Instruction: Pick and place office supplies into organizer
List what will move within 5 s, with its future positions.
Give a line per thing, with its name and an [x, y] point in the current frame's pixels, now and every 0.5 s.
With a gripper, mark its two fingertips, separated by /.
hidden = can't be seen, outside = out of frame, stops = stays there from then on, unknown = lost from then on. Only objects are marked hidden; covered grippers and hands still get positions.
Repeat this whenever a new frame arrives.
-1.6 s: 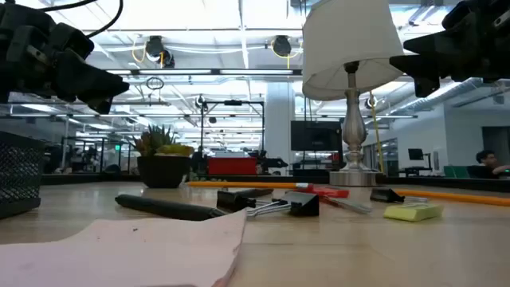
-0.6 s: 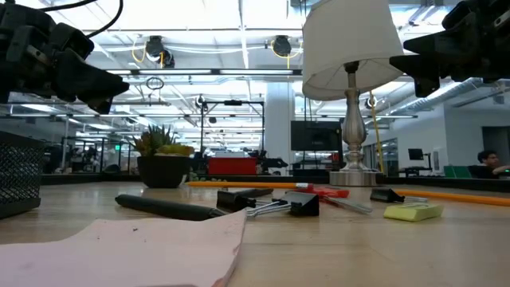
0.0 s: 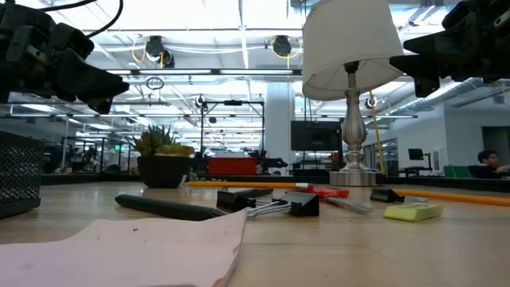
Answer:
robot's left gripper: [128, 87]/[122, 81] [128, 86]/[122, 81] [128, 87]/[122, 81] [140, 77]/[137, 74] [139, 63]/[136, 55] [135, 64]/[130, 54] [135, 67]/[130, 58] [136, 69]/[132, 61] stops
robot's right gripper: [400, 56]/[389, 69] [400, 55]/[389, 68] [400, 38]/[388, 55] outside/[411, 14] [384, 51]/[376, 69] [308, 11]/[304, 31] [261, 105]/[265, 112] [274, 163]/[278, 161] [276, 184]/[280, 179] [277, 184]/[280, 182] [285, 189]/[285, 189]

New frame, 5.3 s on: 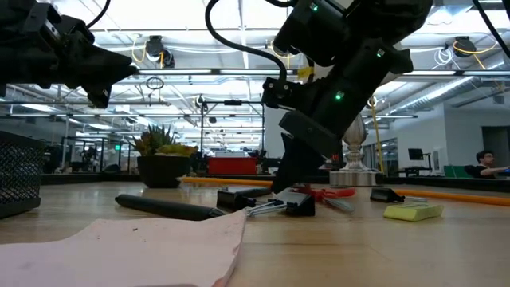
orange pencil: [244, 183] [217, 130] [199, 92] [193, 78] [180, 62] [169, 40] [152, 27] [157, 20] [151, 23] [124, 29] [113, 34]
robot's left gripper: [136, 69]/[132, 61] [134, 71]/[129, 64] [112, 34]/[101, 29] [104, 3]/outside outside outside [113, 35]/[108, 20] [111, 48]/[109, 33] [123, 66]/[122, 50] [141, 55]/[141, 39] [161, 57]/[162, 40]
robot's right gripper: [277, 184]/[278, 183] [235, 142]/[236, 143] [213, 95]/[214, 96] [207, 86]/[208, 88] [211, 87]/[212, 88] [218, 70]/[218, 69] [208, 51]/[207, 48] [194, 47]/[193, 43] [183, 57]/[182, 53] [173, 55]/[172, 52] [174, 59]/[174, 56]

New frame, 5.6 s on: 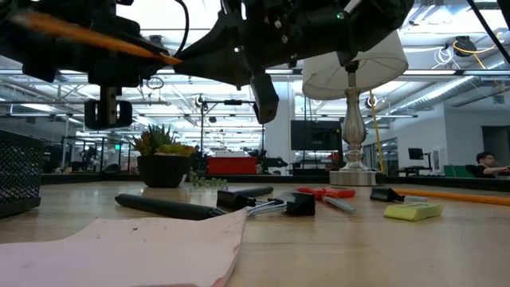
orange pencil: [100, 40] [81, 29] [63, 18] hidden hidden hidden hidden hidden hidden hidden hidden
robot's left gripper: [161, 56]/[161, 51] [155, 51]/[154, 46] [123, 18]/[121, 12] outside outside outside outside outside outside outside [71, 13]/outside
robot's right gripper: [176, 65]/[175, 61] [183, 61]/[183, 52] [204, 51]/[207, 42] [199, 39]/[205, 33] [200, 45]/[206, 40] [200, 46]/[206, 41] [200, 47]/[207, 43] [200, 47]/[207, 43] [201, 48]/[207, 44] [200, 48]/[207, 44] [208, 73]/[215, 72]

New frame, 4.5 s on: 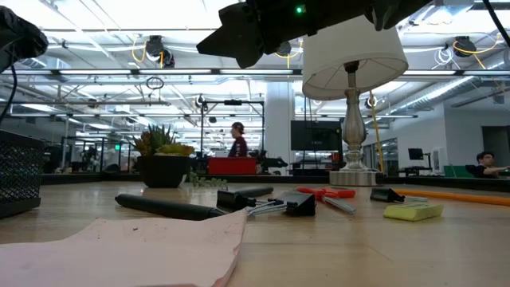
red-handled scissors: [328, 198] [328, 198] [328, 198] [328, 198] [328, 198] [328, 198] [326, 195] [323, 192] [299, 174] [261, 126] [222, 49]
black binder clip: [288, 205] [288, 205] [288, 205] [288, 205] [288, 205] [288, 205] [286, 205] [284, 206] [277, 206] [269, 206] [270, 205]
robot's left gripper: outside [71, 13]/outside [106, 52]/[99, 37] [142, 75]/[139, 63] [142, 75]/[139, 63] [141, 78]/[138, 66] [141, 78]/[137, 66] [141, 78]/[137, 66] [141, 78]/[138, 66] [137, 59]/[131, 45] [121, 36]/[111, 22]
robot's right gripper: [200, 48]/[207, 44] [208, 73]/[215, 72] [258, 79]/[264, 80] [317, 114]/[324, 116] [340, 157]/[347, 157] [342, 170]/[348, 170] [348, 193]/[354, 192] [349, 196]/[349, 196] [326, 183]/[327, 183] [280, 125]/[281, 125] [240, 10]/[241, 9]

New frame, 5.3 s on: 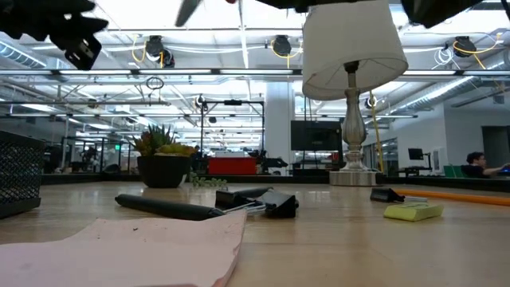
red-handled scissors: [199, 2] [86, 12] [142, 47] [171, 70] [174, 76] [172, 80] [164, 77] [141, 64] [70, 31] [13, 5] hidden
robot's left gripper: [106, 21]/[92, 6] [91, 33]/[76, 18] [108, 4]/outside [148, 23]/[143, 10] [161, 31]/[158, 19] [167, 37]/[166, 28] [165, 31]/[164, 28] [140, 8]/[138, 3] outside outside outside
robot's right gripper: outside outside [175, 15]/[176, 14] [192, 35]/[192, 33] [193, 39]/[194, 38] [187, 41]/[188, 39] [186, 40]/[188, 35] [194, 33]/[198, 22] [222, 46]/[226, 36] [238, 81]/[241, 71] [243, 92]/[246, 83]

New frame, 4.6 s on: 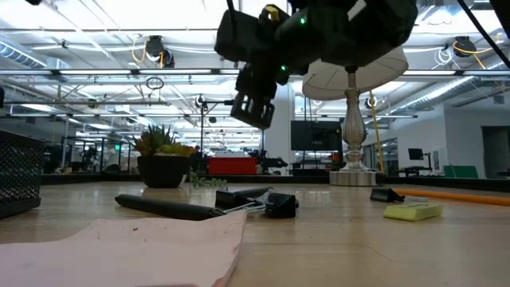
robot's right gripper: [240, 87]/[244, 77] [241, 92]/[244, 83] [239, 92]/[242, 83] [239, 92]/[242, 83] [239, 92]/[242, 83] [239, 92]/[242, 83] [238, 92]/[241, 83] [176, 55]/[185, 56] [126, 7]/[127, 8] [141, 66]/[141, 67] [167, 125]/[167, 125]

